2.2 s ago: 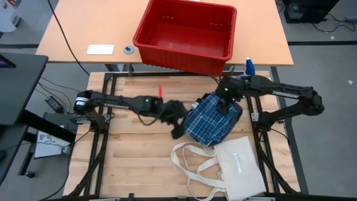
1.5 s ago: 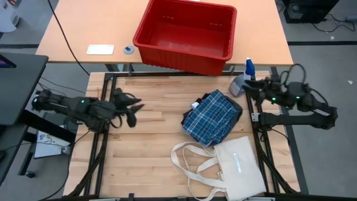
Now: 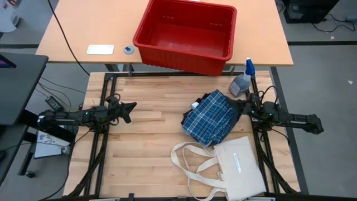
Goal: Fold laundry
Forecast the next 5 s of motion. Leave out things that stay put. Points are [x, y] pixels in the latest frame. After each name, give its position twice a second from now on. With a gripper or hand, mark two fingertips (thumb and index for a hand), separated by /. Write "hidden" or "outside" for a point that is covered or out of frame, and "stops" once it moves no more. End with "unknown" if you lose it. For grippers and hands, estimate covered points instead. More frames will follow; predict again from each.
blue plaid shorts: [211, 118] [211, 118] [211, 118] [211, 118] [211, 118] [211, 118] [211, 118] [211, 117] [210, 115] [209, 113] [207, 112]
dark gray garment: [215, 118] [215, 118] [215, 118] [215, 118] [215, 118] [215, 118] [215, 118] [215, 117] [213, 115] [211, 113] [210, 112]
robot's left gripper: [137, 104]/[137, 104] [137, 104]/[137, 104] [136, 100]/[136, 101] [133, 95]/[133, 95] [154, 89]/[154, 89] [175, 116]/[177, 116] [187, 125]/[191, 123] [191, 120]/[197, 120] [193, 119]/[198, 117] [199, 119]/[201, 118] [195, 117]/[201, 117]
robot's right gripper: [226, 99]/[226, 99] [226, 99]/[226, 99] [230, 95]/[228, 95] [241, 83]/[238, 84] [252, 74]/[249, 74] [224, 95]/[227, 90] [218, 116]/[221, 107] [209, 113]/[211, 104] [208, 105]/[211, 96] [217, 110]/[219, 103] [216, 117]/[219, 110]

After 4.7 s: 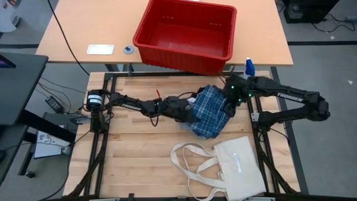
blue plaid shorts: [209, 112] [207, 111] [206, 108] [204, 108] [203, 110] [202, 110] [202, 110] [202, 110] [202, 108] [203, 105] [203, 101]
light gray underwear: [201, 116] [201, 115] [202, 113] [201, 113] [200, 114] [200, 114] [200, 114] [200, 114] [200, 113] [200, 110] [199, 107]
black garment: [206, 109] [204, 109] [203, 109] [203, 109] [204, 108] [204, 108] [204, 108] [204, 108] [204, 107] [204, 105] [203, 103]
robot's left gripper: [197, 119]/[201, 119] [195, 122]/[201, 121] [204, 111]/[205, 111] [198, 111]/[200, 111] [193, 111]/[196, 115] [178, 101]/[182, 109] [197, 118]/[199, 129] [202, 121]/[201, 136] [200, 116]/[199, 130] [196, 110]/[196, 113] [197, 107]/[197, 108]
robot's right gripper: [221, 111]/[224, 104] [212, 116]/[215, 109] [219, 114]/[222, 108] [224, 121]/[227, 120] [215, 123]/[217, 126] [214, 120]/[216, 124] [213, 112]/[216, 117] [213, 113]/[216, 118] [213, 112]/[215, 117] [213, 110]/[214, 114] [216, 113]/[219, 114]

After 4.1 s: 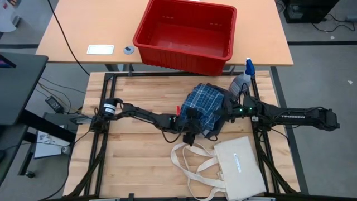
blue plaid shorts: [202, 108] [203, 104] [203, 101] [203, 97] [200, 97] [198, 99] [196, 100] [199, 98] [194, 80] [187, 58] [180, 35]
light gray underwear: [200, 113] [200, 109] [199, 106] [199, 103] [198, 105] stops
black garment: [204, 107] [204, 105] [203, 102] [203, 100] stops
dark gray garment: [208, 111] [208, 108] [207, 105] [207, 102] stops
robot's left gripper: [200, 116]/[199, 130] [198, 110]/[198, 111] [196, 107]/[196, 109] [196, 109]/[196, 111] [194, 115]/[195, 117] [194, 115]/[195, 117] [196, 122]/[196, 124] [193, 116]/[194, 119] [192, 114]/[192, 118] [186, 96]/[186, 100] [159, 81]/[160, 84]
robot's right gripper: [213, 112]/[215, 117] [214, 111]/[216, 114] [214, 111]/[217, 113] [208, 103]/[211, 109] [202, 92]/[203, 97] [199, 94]/[206, 94] [195, 96]/[203, 96] [197, 96]/[198, 96] [207, 90]/[208, 90] [202, 71]/[203, 71] [182, 29]/[182, 29]

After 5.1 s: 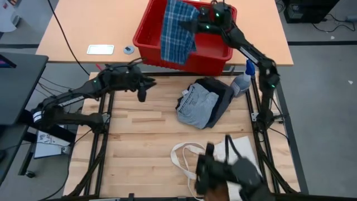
blue plaid shorts: [178, 31] [183, 31] [188, 32] [187, 33] [184, 35] [189, 38] [194, 41] [197, 42] stops
human hand: [204, 189]/[216, 180] [203, 173]/[215, 166] [202, 158]/[213, 151] [200, 151]/[212, 145] [198, 155]/[210, 147] [199, 153]/[213, 146] [203, 161]/[218, 155] [206, 187]/[219, 178] outside outside outside
robot's left gripper: [156, 80]/[157, 83] [151, 76]/[152, 79] [150, 77]/[151, 80] [149, 77]/[151, 80] [149, 78]/[151, 81] [149, 78]/[151, 81] [149, 79]/[151, 82] [150, 80]/[151, 83] [177, 99]/[177, 102] [190, 102]/[191, 105] [189, 103]/[191, 106]
robot's right gripper: [180, 23]/[180, 23] [181, 19]/[181, 19] [186, 28]/[186, 29] [184, 31]/[184, 31] [181, 33]/[182, 33] [184, 32]/[189, 32] [195, 29]/[206, 29] [190, 30]/[200, 27] [196, 78]/[203, 72] [203, 95]/[211, 93] [208, 104]/[216, 106]

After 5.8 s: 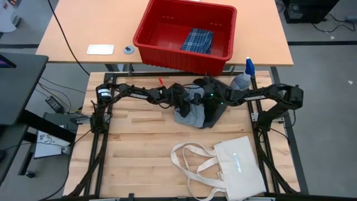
light gray underwear: [190, 106] [190, 90] [188, 69] [188, 40] [192, 36] [196, 40] [199, 42] stops
human hand: outside outside outside [213, 156]/[224, 149] [213, 153]/[225, 147] [216, 150]/[230, 145] [225, 157]/[243, 152] outside outside outside outside
robot's left gripper: [190, 106]/[192, 109] [183, 100]/[184, 103] [173, 78]/[175, 82] [172, 83]/[174, 87] [169, 84]/[170, 88] [166, 80]/[167, 84] [167, 81]/[168, 85] [176, 85]/[176, 89] [191, 98]/[192, 102] [200, 111]/[200, 117] [203, 111]/[202, 123]
robot's right gripper: [190, 101]/[195, 103] [192, 96]/[193, 96] [189, 65]/[190, 65] [188, 24]/[189, 24] [190, 33]/[191, 33] [198, 35]/[203, 36] [209, 28]/[219, 27] [202, 41]/[208, 40] [205, 81]/[211, 78] [209, 98]/[214, 98] [208, 106]/[213, 105]

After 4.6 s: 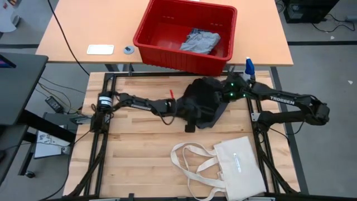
black garment: [200, 100] [201, 100] [201, 99] [201, 95] [199, 95] [201, 103] [200, 105] [195, 74] [195, 34] [192, 32] [197, 35]
human hand: outside outside outside outside outside outside outside outside [217, 179]/[230, 171] [209, 161]/[221, 156] [214, 158]/[228, 152]
robot's left gripper: [203, 112]/[203, 119] [201, 112]/[200, 124] [199, 112]/[199, 117] [196, 108]/[196, 108] [196, 108]/[196, 108] [202, 114]/[202, 114] [200, 114]/[201, 119] [185, 95]/[187, 102] [184, 94]/[185, 100] [179, 89]/[180, 94] [175, 85]/[176, 91]
robot's right gripper: [209, 101]/[214, 101] [208, 105]/[213, 105] [208, 106]/[212, 106] [209, 112]/[213, 115] [210, 106]/[210, 115] [205, 102]/[205, 112] [200, 101]/[200, 103] [195, 73]/[196, 73] [199, 25]/[200, 26] [191, 25]/[192, 25] [197, 31]/[200, 31]

